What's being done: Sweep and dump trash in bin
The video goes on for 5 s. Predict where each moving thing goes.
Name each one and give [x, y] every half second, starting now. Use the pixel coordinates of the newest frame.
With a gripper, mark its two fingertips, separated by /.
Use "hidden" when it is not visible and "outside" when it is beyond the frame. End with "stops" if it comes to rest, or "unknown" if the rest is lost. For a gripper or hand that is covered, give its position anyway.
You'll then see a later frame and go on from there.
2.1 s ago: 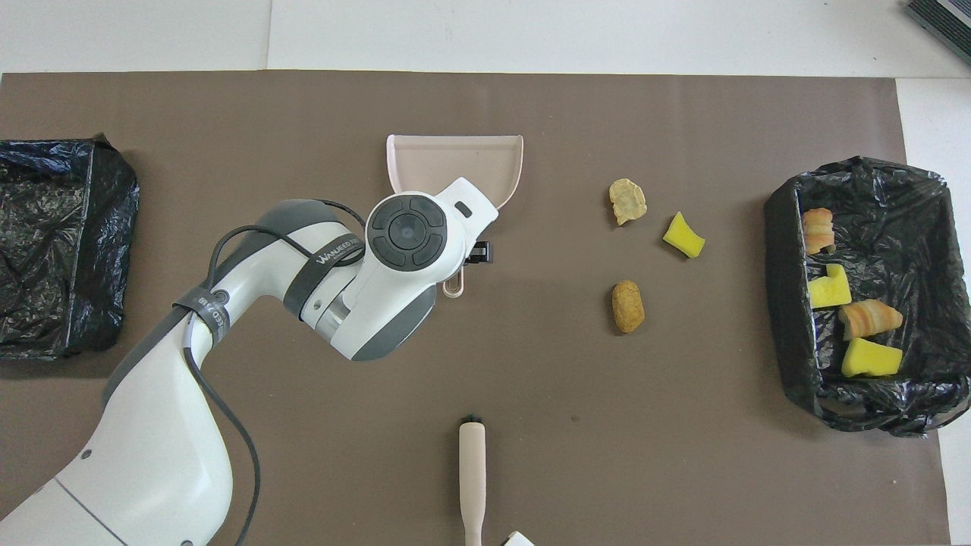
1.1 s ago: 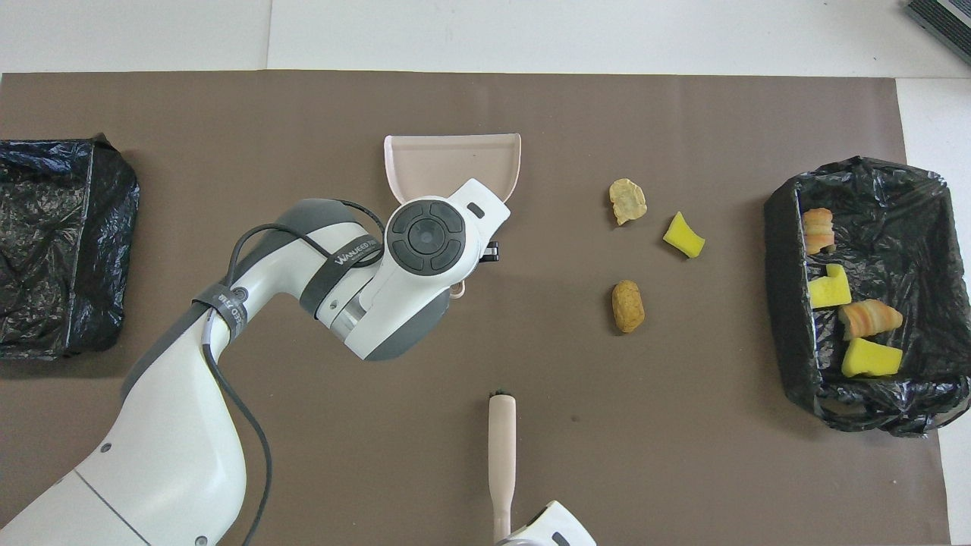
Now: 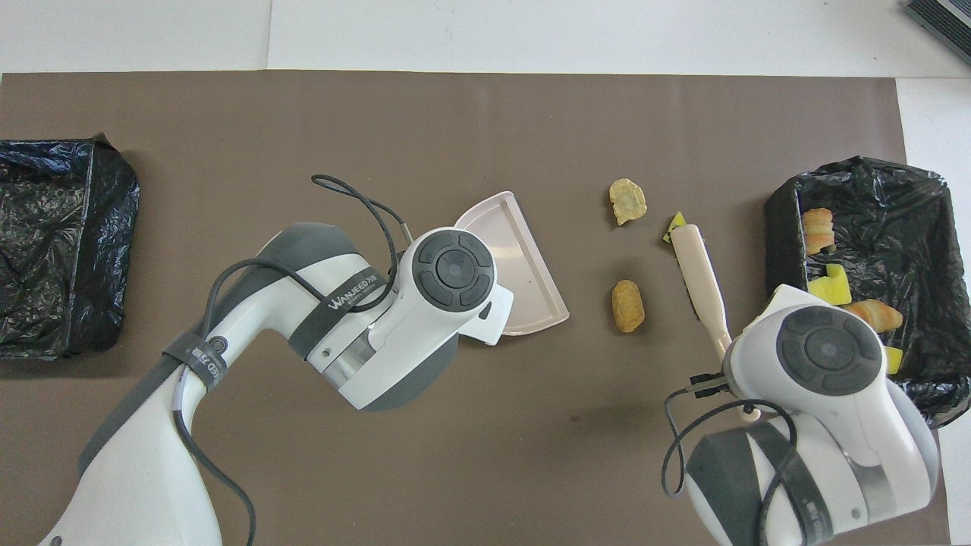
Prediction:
pale pink dustpan: [495, 275] [513, 310] [508, 323] [504, 330] [499, 322] [496, 317] stops
beige hand brush: [715, 320] [731, 272] [712, 276] [647, 293] [596, 316] [583, 324] [665, 323] [695, 367] [632, 372] [565, 369] [609, 339]
yellow sponge piece: [684, 235] [684, 235] [679, 235] [617, 250] [551, 283] [519, 301] [517, 302] [517, 302] [517, 302] [481, 306] [481, 305]
brown nugget: [627, 306] [627, 306] [627, 306] [616, 309] [614, 315] [610, 318] [610, 318] [610, 318] [585, 320] [509, 341] [505, 353]
pale pastry piece: [627, 200] [627, 200] [627, 200] [606, 196] stops
robot's left gripper: [424, 311]/[416, 293] [437, 343]/[431, 325] [429, 356]/[423, 338] [424, 365]/[418, 346] stops
robot's right gripper: [743, 374]/[725, 378] [765, 314]/[748, 319] [747, 312]/[731, 317] [666, 335]/[651, 338] [623, 360]/[610, 366] [608, 376]/[596, 382] [696, 381]/[681, 387] [725, 419]/[709, 423] [650, 424]/[635, 426] [578, 429]/[564, 430] [626, 400]/[611, 404]

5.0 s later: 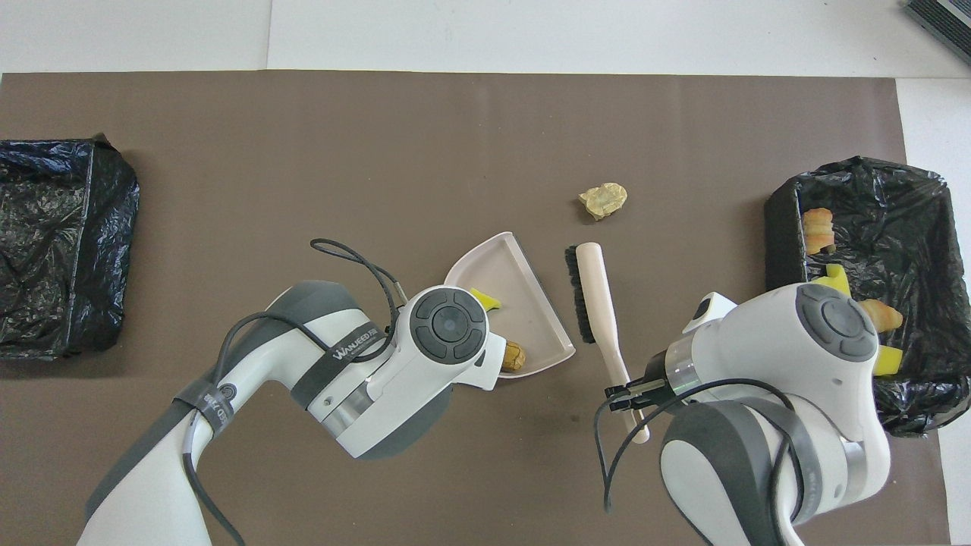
pale pink dustpan: [493, 315] [484, 282] [478, 273] [472, 264] [466, 275] [442, 286] [387, 290] [236, 278] [93, 263] [3, 252] [3, 249]
beige hand brush: [608, 340] [687, 244] [648, 262] [608, 281] [587, 308] [630, 323] [654, 350] [600, 373] [533, 398] [490, 418] [491, 416]
yellow sponge piece: [481, 305] hidden hidden hidden hidden [435, 288] [389, 287] [240, 279] hidden hidden hidden
brown nugget: [505, 353] [498, 318] [491, 310] [484, 303] [471, 316] [445, 326] [385, 331] [235, 323] hidden hidden hidden
pale pastry piece: [602, 199] [602, 199] [573, 215] [540, 232] [486, 251] [470, 263] [421, 267] [273, 255] [112, 248] [3, 243] [17, 240]
robot's left gripper: [421, 362]/[412, 345] [410, 324]/[401, 306] [394, 296]/[385, 279] [398, 305]/[389, 287] [395, 311]/[390, 293] [371, 302]/[370, 283] [307, 298]/[307, 278] [133, 295]/[133, 274] outside outside outside
robot's right gripper: [625, 401]/[609, 405] [729, 284]/[713, 292] [715, 260]/[701, 267] [634, 325]/[621, 330] [573, 364]/[560, 367] [633, 379]/[616, 382] [684, 419]/[666, 421] [628, 431]/[610, 433] [538, 464]/[520, 465] [507, 476]/[490, 477] [504, 470]/[488, 470]

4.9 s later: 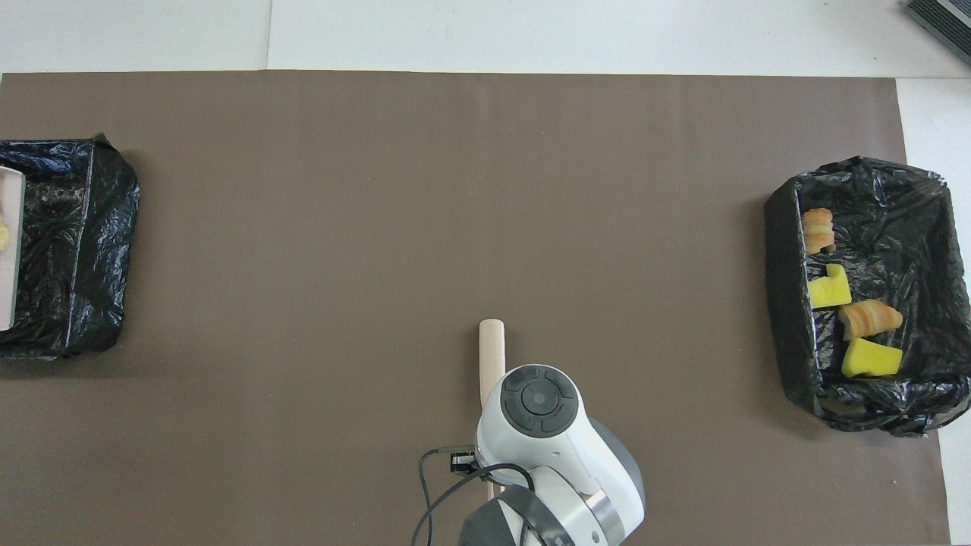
pale pink dustpan: [3, 249] hidden hidden hidden hidden [79, 222] [260, 215] [397, 215] [462, 200] [497, 200] [499, 205]
brown nugget: hidden [16, 318] [42, 306] stops
pale pastry piece: [2, 235] [55, 250] [55, 250] [55, 250] hidden hidden hidden [55, 250] stops
robot's left gripper: outside outside outside outside outside outside [207, 278]/[190, 263] [374, 290]/[354, 283] [470, 268]/[450, 267] [501, 263]/[482, 263] [507, 260]/[473, 259]
robot's right gripper: [505, 471]/[489, 471] [501, 471]/[485, 471] [499, 473]/[483, 473] [513, 466]/[469, 468] [533, 418]/[474, 418] [662, 303]/[599, 301] [812, 243]/[738, 241] [967, 275]/[874, 276] [966, 287]/[878, 287] stops

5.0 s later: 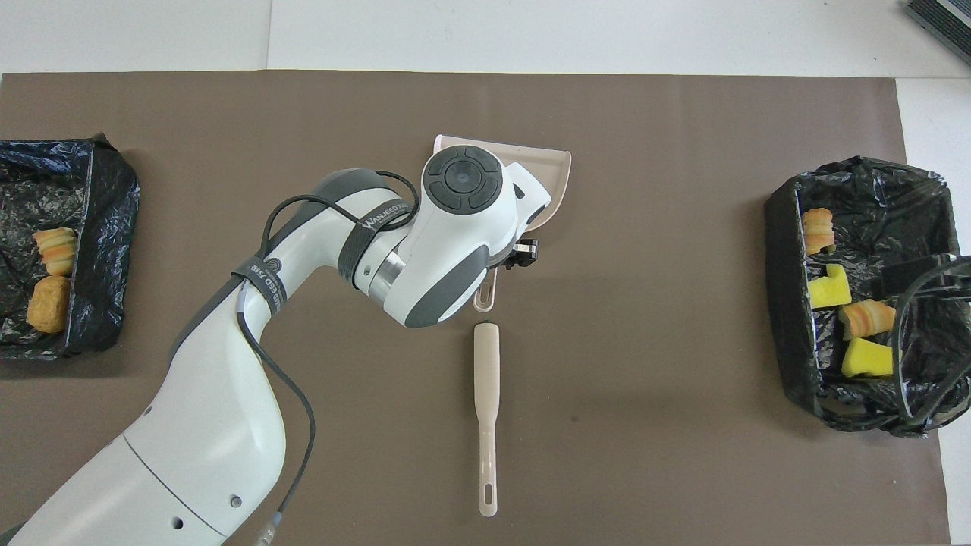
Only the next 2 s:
robot's left gripper: [507, 260]/[474, 259] [444, 264]/[382, 263] [287, 285]/[214, 283] [72, 293]/outside [38, 282]/outside

